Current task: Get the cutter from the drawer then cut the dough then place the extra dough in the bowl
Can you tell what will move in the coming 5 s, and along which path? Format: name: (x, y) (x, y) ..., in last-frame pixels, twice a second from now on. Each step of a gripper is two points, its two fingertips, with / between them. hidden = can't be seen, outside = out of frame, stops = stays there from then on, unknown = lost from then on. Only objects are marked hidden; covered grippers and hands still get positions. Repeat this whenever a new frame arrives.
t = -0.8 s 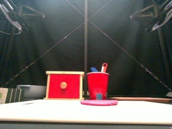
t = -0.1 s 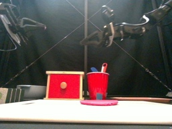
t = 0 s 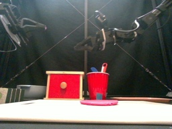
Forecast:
left gripper: (46, 27)/(45, 29) (66, 46)/(64, 48) (65, 68)/(62, 71) (64, 72)/(61, 77) (63, 76)/(59, 83) (65, 78)/(60, 86) (67, 81)/(62, 89) (69, 84)/(64, 90) (67, 84)/(62, 90) (66, 84)/(61, 90) (65, 84)/(59, 90)
right gripper: (74, 48)/(75, 49) (61, 63)/(62, 64) (61, 71)/(62, 72) (60, 71)/(61, 72) (59, 71)/(61, 72) (59, 71)/(61, 72) (59, 71)/(60, 72) stops

